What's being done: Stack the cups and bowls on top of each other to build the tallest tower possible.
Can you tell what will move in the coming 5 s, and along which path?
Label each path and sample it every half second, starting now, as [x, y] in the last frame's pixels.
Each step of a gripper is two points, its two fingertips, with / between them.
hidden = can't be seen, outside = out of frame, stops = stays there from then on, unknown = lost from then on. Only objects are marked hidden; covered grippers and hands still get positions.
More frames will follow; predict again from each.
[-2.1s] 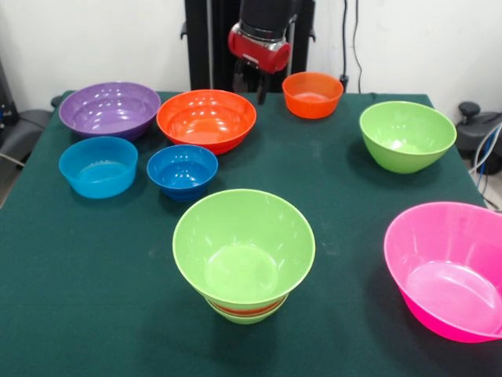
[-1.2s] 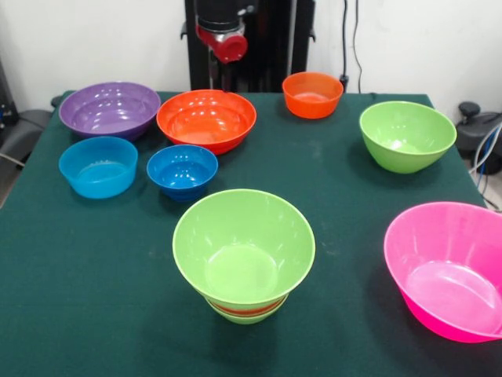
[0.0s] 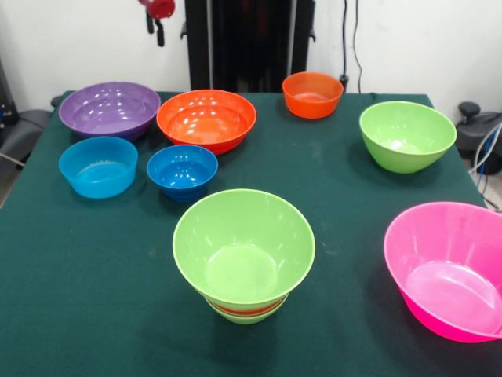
robot gripper: [161, 46]/[151, 33] [148, 48]/[135, 35] [128, 62]/[118, 49] [126, 81]/[121, 69] [125, 83]/[119, 71] [122, 83]/[115, 71] [112, 83]/[106, 70] [103, 92]/[100, 78] [93, 105]/[92, 91] [86, 104]/[87, 89] [86, 87]/[87, 71]

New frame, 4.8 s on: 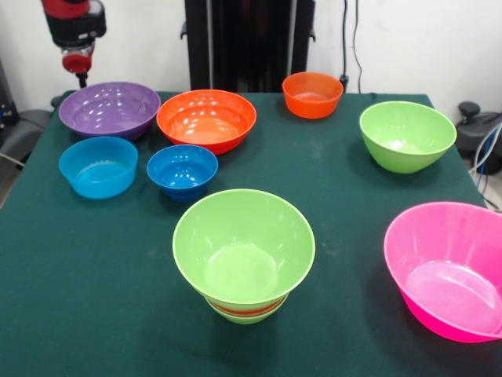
robot gripper: [84, 93]/[85, 78] [89, 72]/[91, 57] [95, 62]/[97, 46] [104, 64]/[105, 49] [120, 77]/[119, 60] [131, 88]/[128, 72] [135, 94]/[130, 77] [131, 89]/[126, 73] [112, 71]/[111, 55] [96, 57]/[97, 41] [92, 58]/[95, 41]

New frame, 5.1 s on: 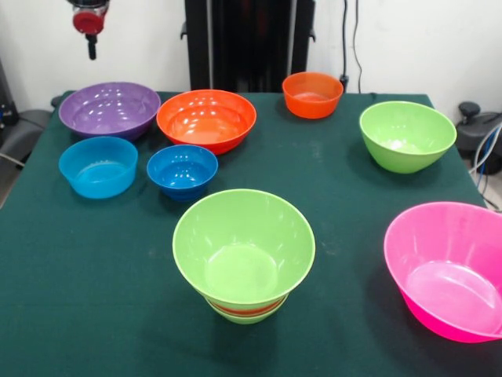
robot gripper: [93, 59]/[95, 42] [91, 63]/[93, 46] [100, 75]/[99, 58] [113, 89]/[109, 73] [114, 92]/[110, 76] [101, 85]/[99, 69] [72, 77]/[76, 61] [57, 72]/[64, 56] [50, 78]/[58, 63] [53, 86]/[61, 72] [66, 92]/[72, 76]

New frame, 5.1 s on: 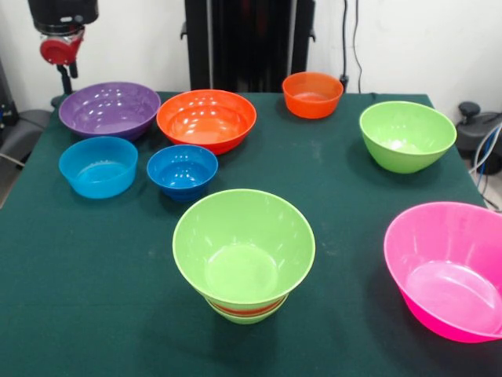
robot gripper: [69, 93]/[74, 77] [71, 97]/[76, 81] [74, 107]/[78, 90] [80, 116]/[84, 99] [89, 123]/[92, 105] [77, 119]/[82, 100] [71, 110]/[77, 91] [77, 117]/[83, 98] [76, 127]/[83, 107] [82, 136]/[88, 116] [101, 142]/[107, 121]

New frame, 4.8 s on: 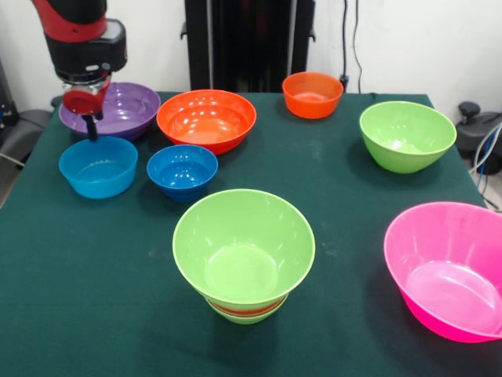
wide purple bowl: [110, 112] [111, 111] [112, 110] [112, 110] [113, 110] [114, 109] [118, 107] [117, 107] [111, 101] [103, 87] [99, 77]
light blue translucent bowl: [99, 167] [92, 159] [91, 158] [90, 160] [100, 153] [109, 144] [106, 143] [102, 143] [91, 145] [78, 137] [72, 130]
robot gripper: [93, 140]/[100, 119] [112, 146]/[117, 125] [117, 148]/[121, 126] [115, 148]/[118, 126] [117, 151]/[118, 131] [116, 154]/[118, 134] [113, 152]/[116, 134] [109, 149]/[112, 133] [99, 130]/[101, 115] [84, 108]/[87, 93] [76, 99]/[79, 82]

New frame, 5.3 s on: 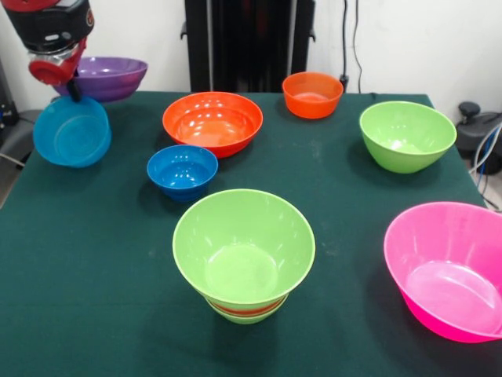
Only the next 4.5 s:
wide purple bowl: [100, 79] [104, 70] [98, 56] [86, 47] [73, 50] [59, 61] [69, 80] [98, 112] [124, 142] [117, 139]
light blue translucent bowl: [73, 131] [78, 123] [73, 110] [60, 101] [45, 105] [28, 115] [31, 136] [41, 170] [50, 199] [32, 194]
robot gripper: [77, 101]/[79, 83] [81, 92]/[83, 75] [76, 78]/[76, 59] [62, 68]/[61, 46] [48, 70]/[46, 45] [31, 79]/[30, 52] [37, 97]/[34, 68] [53, 129]/[54, 100] [69, 159]/[74, 131] [53, 152]/[59, 125]

